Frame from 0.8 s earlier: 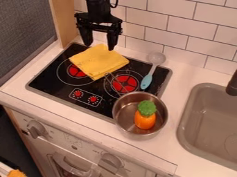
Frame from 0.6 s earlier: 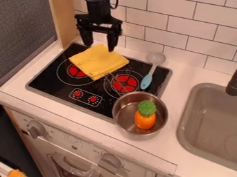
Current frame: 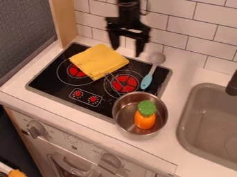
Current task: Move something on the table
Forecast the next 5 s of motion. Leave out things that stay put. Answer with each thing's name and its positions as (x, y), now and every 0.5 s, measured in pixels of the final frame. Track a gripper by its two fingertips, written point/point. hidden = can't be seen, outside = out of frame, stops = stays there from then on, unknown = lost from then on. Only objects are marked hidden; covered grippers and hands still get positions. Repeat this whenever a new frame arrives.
ladle with blue handle: (153, 70) (153, 70) (153, 70) (153, 70) (151, 68) (150, 59) (133, 47) (87, 57) (70, 63) (60, 66) (55, 72)
black robot gripper: (115, 49)/(137, 56) (140, 63)/(163, 75) (137, 75)/(160, 87) (130, 85)/(154, 94) (130, 84)/(147, 89) (131, 75)/(142, 79) (112, 63)/(123, 67) (65, 71)/(76, 76) (47, 77)/(58, 82) (37, 82)/(46, 86) (32, 87)/(43, 92)

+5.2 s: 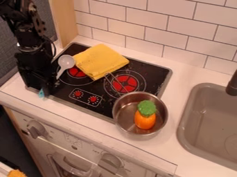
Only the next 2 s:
black robot gripper: (34, 89)/(47, 96) (33, 87)/(49, 94) (34, 87)/(51, 93) stops

